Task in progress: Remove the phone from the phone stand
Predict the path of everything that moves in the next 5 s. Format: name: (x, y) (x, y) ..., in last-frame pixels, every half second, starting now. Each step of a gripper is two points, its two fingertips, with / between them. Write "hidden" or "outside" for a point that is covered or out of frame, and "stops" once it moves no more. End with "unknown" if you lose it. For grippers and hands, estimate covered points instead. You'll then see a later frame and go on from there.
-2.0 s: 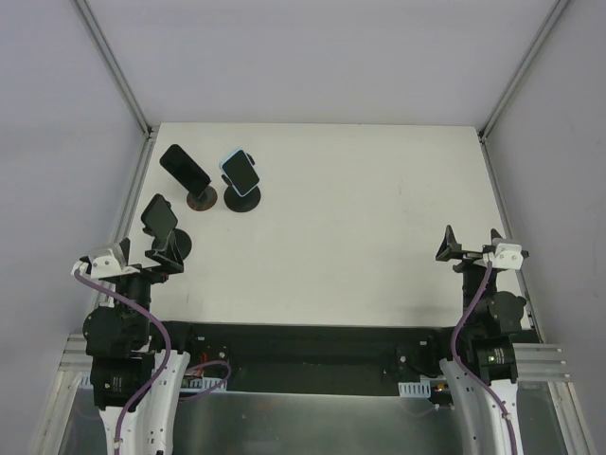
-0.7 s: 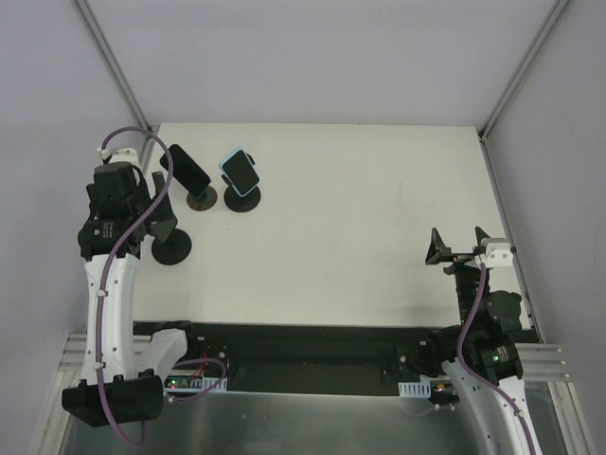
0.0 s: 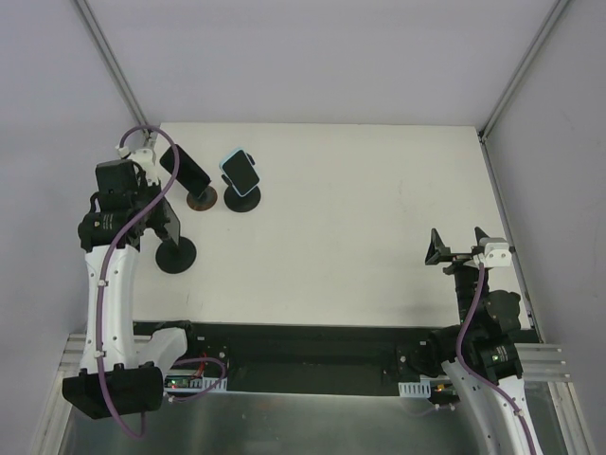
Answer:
black phone: (168, 221) (223, 228) (280, 224) (299, 215) (301, 214) (301, 214) (301, 214) (307, 225) stops
black round-base phone stand: (173, 243) (236, 251) (277, 248) (288, 235) (289, 234) (289, 234) (289, 234) (293, 247) (292, 248) stops
robot's left gripper: (164, 209)/(166, 209) (216, 218)/(218, 218) (286, 207)/(289, 207) (291, 193)/(309, 193) (231, 171)/(267, 171) (216, 212)/(250, 226) (225, 213)/(257, 233) (258, 224)/(279, 253) (279, 226)/(297, 252) (294, 228)/(298, 234) (294, 228)/(299, 234)
robot's right gripper: (434, 228)/(475, 227) (434, 228)/(475, 227) (430, 229)/(471, 226) (403, 226)/(438, 214) (373, 224)/(400, 212) (304, 210)/(339, 198) (286, 209)/(314, 201) (309, 218)/(311, 217) (303, 220)/(305, 218) (302, 219)/(304, 218) (295, 218)/(304, 213)

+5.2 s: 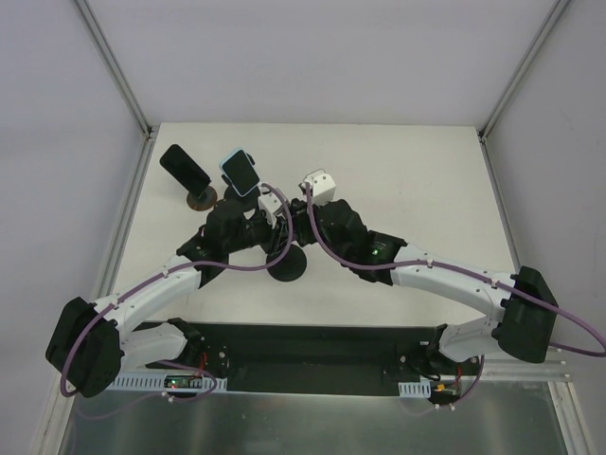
black phone: (303, 226) (305, 226) (309, 226) (319, 225) (334, 225) (325, 227) (323, 228) (314, 229) (309, 228) (307, 230) (306, 235)
black round-base phone stand: (288, 249) (288, 249) (290, 250) (299, 250) (319, 248) (311, 251) (310, 253) (302, 255) (299, 256) (298, 257) (294, 263)
robot's left gripper: (295, 229)/(299, 234) (295, 228)/(300, 233) (295, 231)/(300, 236) (288, 226)/(292, 228) (286, 228)/(301, 246) (306, 229)/(319, 249) (318, 238)/(320, 242) (308, 243)/(311, 247) (304, 240)/(307, 243) (302, 238)/(305, 240) (293, 244)/(296, 247)
robot's right gripper: (293, 216)/(301, 213) (301, 216)/(304, 215) (308, 224)/(311, 223) (334, 220)/(337, 219) (340, 221)/(343, 220) (328, 224)/(331, 223) (327, 225)/(329, 224) (306, 218)/(326, 208) (301, 217)/(316, 210) (307, 215)/(310, 214) (303, 226)/(305, 224)

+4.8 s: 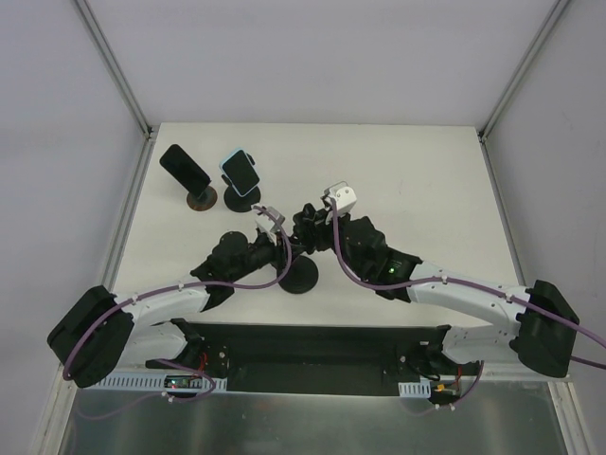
black phone: (307, 231) (305, 240) (303, 242) (311, 235) (336, 228) (349, 224) (354, 226) (349, 228) (338, 234) stops
black round-base phone stand: (298, 258) (289, 269) (278, 272) (268, 265) (255, 250) (227, 234) (222, 231) stops
robot's left gripper: (298, 239)/(302, 241) (292, 248)/(296, 251) (283, 250)/(287, 254) (263, 236)/(268, 238) (249, 228)/(253, 229) (217, 214)/(221, 213) (196, 212)/(222, 211) (235, 210)/(267, 224) (301, 229)/(325, 260) (318, 234)/(339, 263) (323, 243)/(325, 245)
robot's right gripper: (305, 219)/(308, 217) (305, 229)/(308, 227) (302, 232)/(305, 231) (320, 232)/(323, 230) (338, 225)/(341, 223) (350, 221)/(353, 219) (358, 225)/(361, 224) (350, 216)/(353, 215) (341, 228)/(344, 227) (338, 234)/(341, 234) (338, 227)/(342, 229)

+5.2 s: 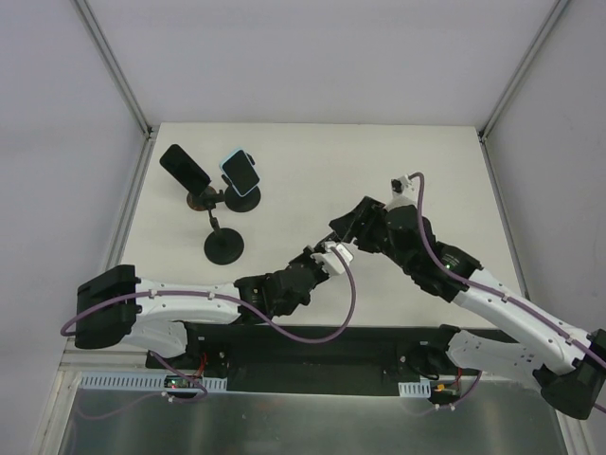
black phone: (334, 237) (324, 232) (315, 233) (316, 234) (315, 233) (324, 230) (380, 202) (408, 199) (422, 205) stops
robot's left gripper: (323, 246)/(324, 248) (312, 246)/(314, 247) (315, 250)/(317, 251) (316, 252)/(318, 252) (316, 251)/(317, 252) (302, 242)/(319, 251) (226, 196)/(262, 213) (172, 208)/(215, 218) (157, 209)/(201, 213) (158, 211)/(201, 213) (157, 215)/(199, 215)
robot's right gripper: (332, 222)/(351, 228) (334, 218)/(362, 213) (308, 229)/(334, 218) (303, 235)/(331, 225) (302, 233)/(326, 226) (310, 231)/(334, 224) (367, 191)/(393, 188) (409, 198)/(433, 194) (410, 205)/(433, 201) (411, 201)/(440, 199) (323, 189)/(348, 173)

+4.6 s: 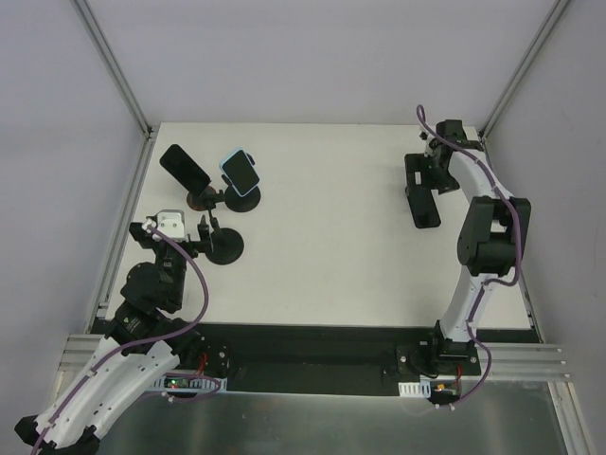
black round-base phone stand: (222, 231) (222, 231) (222, 231) (227, 234) (281, 227) (344, 182) (363, 165) stops
robot's left gripper: (160, 211)/(202, 213) (148, 218)/(190, 215) (135, 225)/(177, 217) (138, 223)/(181, 216) (140, 223)/(183, 216) (147, 220)/(190, 216) (158, 217)/(200, 216) (187, 212)/(226, 217) (192, 186)/(228, 190) (215, 165)/(242, 168) (233, 165)/(238, 166)
robot's right gripper: (409, 193)/(438, 192) (289, 205)/(311, 184) (209, 238)/(226, 212) (208, 223)/(213, 218) (267, 229)/(272, 224) (349, 163)/(356, 161) (359, 153)/(371, 152) (361, 153)/(392, 150) (381, 197)/(414, 194) (380, 216)/(412, 211) (373, 223)/(402, 216)

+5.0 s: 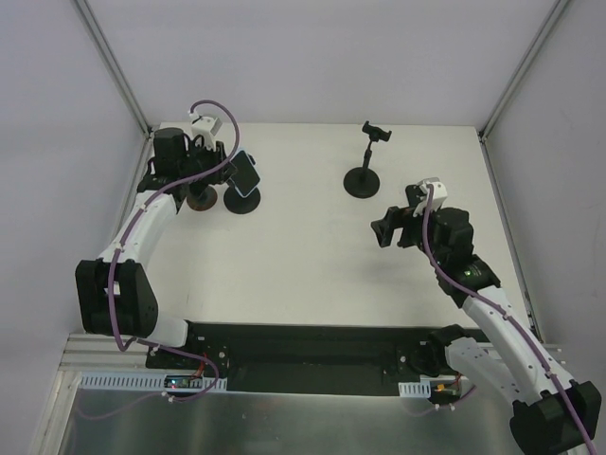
phone in light blue case: (241, 173) (268, 201) (289, 222) (303, 233) (303, 233) (303, 233) hidden hidden hidden hidden hidden
black round-base phone stand: (241, 189) (263, 216) (280, 236) (291, 246) (291, 246) (291, 246) (291, 246) (283, 249) (284, 251) stops
robot's left gripper: (233, 165)/(238, 166) (253, 184)/(255, 185) (290, 226)/(292, 227) (285, 213)/(314, 221) (242, 188)/(274, 191) (206, 216)/(241, 221) (197, 221)/(233, 226) (206, 222)/(240, 230) (248, 224)/(273, 245) (267, 219)/(287, 240) (278, 223)/(291, 237)
robot's right gripper: (373, 223)/(402, 216) (366, 224)/(394, 216) (357, 228)/(383, 219) (346, 231)/(371, 219) (319, 235)/(346, 218) (283, 228)/(316, 209) (276, 231)/(308, 214) (294, 223)/(297, 221) (297, 224)/(300, 222) stops

